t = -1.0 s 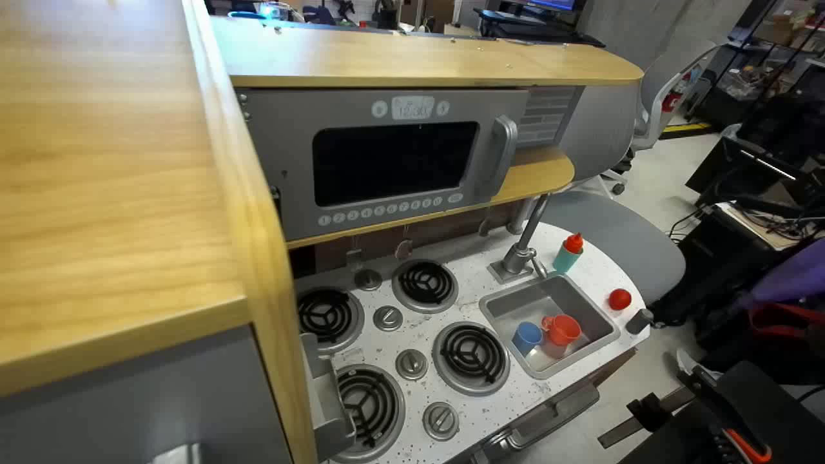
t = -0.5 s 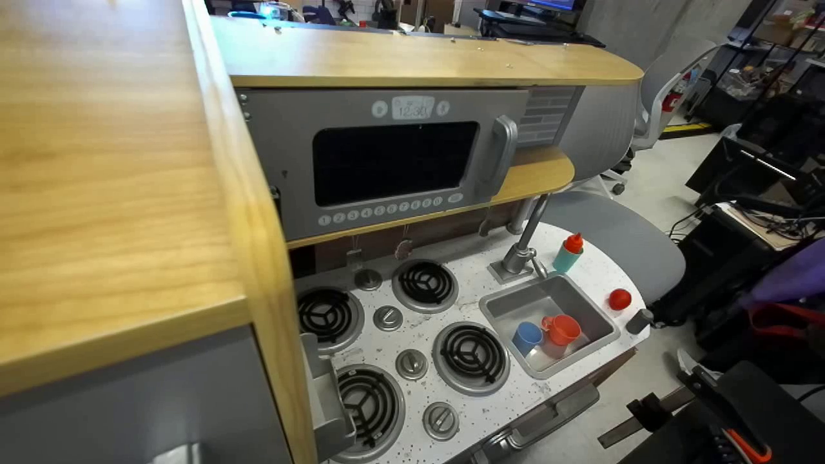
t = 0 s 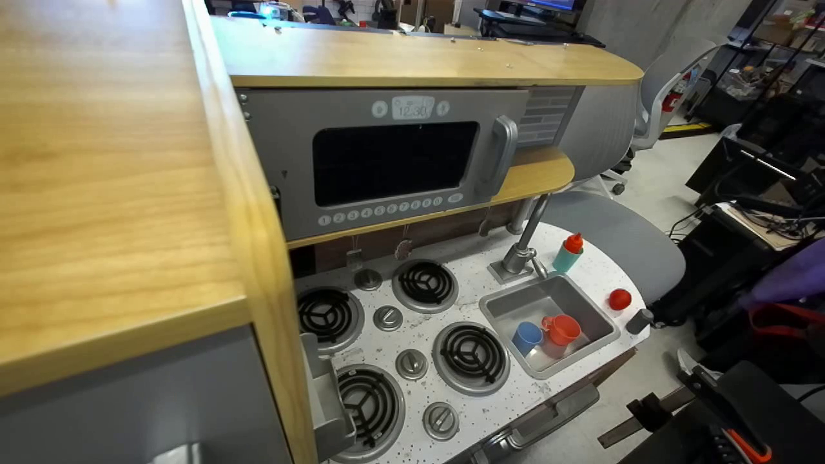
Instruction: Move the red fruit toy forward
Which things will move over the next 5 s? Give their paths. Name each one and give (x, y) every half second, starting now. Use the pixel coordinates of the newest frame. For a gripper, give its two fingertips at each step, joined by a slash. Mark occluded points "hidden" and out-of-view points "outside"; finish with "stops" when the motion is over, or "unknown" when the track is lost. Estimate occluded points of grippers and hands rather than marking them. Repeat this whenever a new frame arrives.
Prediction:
gripper: outside outside outside outside outside outside/(807, 240) (762, 239)/(733, 262) (725, 257)/(699, 279) (693, 267)/(668, 282) (667, 272)/(643, 286) (655, 278)/(631, 292)

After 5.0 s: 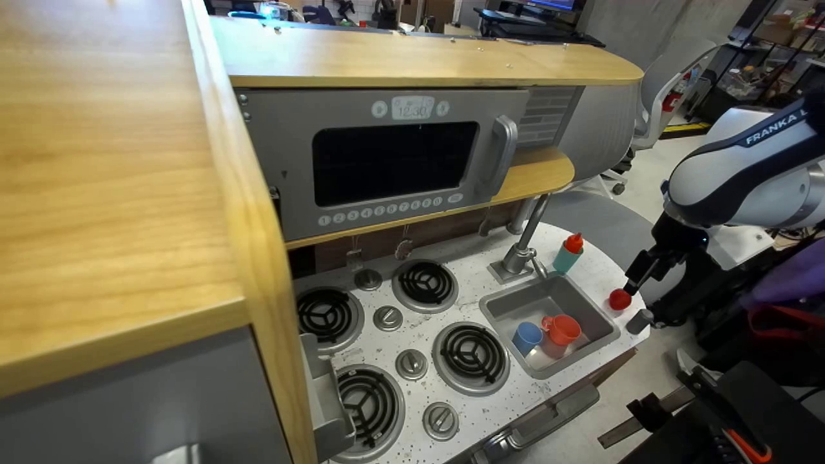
red round fruit toy: (620, 299) (620, 299) (620, 299) (621, 299) (621, 299) (624, 275) (612, 271) stops
gripper: (655, 278)/(631, 292) (657, 278)/(633, 291) (645, 285)/(622, 299) (630, 294)/(610, 308) (625, 298)/(612, 306) (628, 275)/(614, 282) (617, 271)/(601, 277) (618, 271)/(601, 276) (618, 275)/(601, 280) (630, 264)/(598, 271) (659, 262)/(623, 267)

